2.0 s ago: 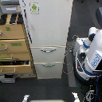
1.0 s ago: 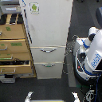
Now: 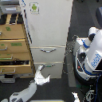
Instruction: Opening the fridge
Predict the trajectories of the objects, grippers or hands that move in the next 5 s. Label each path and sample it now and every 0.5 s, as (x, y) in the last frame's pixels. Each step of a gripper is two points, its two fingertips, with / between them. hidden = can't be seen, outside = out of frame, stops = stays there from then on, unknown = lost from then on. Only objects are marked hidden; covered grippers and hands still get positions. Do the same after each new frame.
robot's right gripper: (43, 68)/(48, 75) (43, 55)/(49, 60) (38, 40)/(45, 44) (34, 33)/(41, 36) (27, 29)/(36, 32) (25, 28)/(33, 30) (25, 27)/(32, 28) (23, 27)/(31, 27) (23, 28)/(29, 28) (26, 29)/(30, 30) (27, 30)/(29, 30)

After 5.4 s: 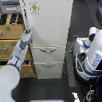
white fridge door: (47, 22) (46, 23) (45, 25) (45, 28) (48, 33) (54, 36) (59, 38) (67, 40) (83, 36) (88, 28) (90, 25)
robot's right gripper: (27, 30)/(29, 30) (27, 32)/(29, 33) (23, 38)/(25, 39) (13, 38)/(16, 42) outside/(6, 50) (17, 53)/(21, 63) (35, 42)/(40, 48) (53, 36)/(59, 42) (70, 42)/(75, 51) (89, 56)/(94, 70) (76, 59)/(81, 73)

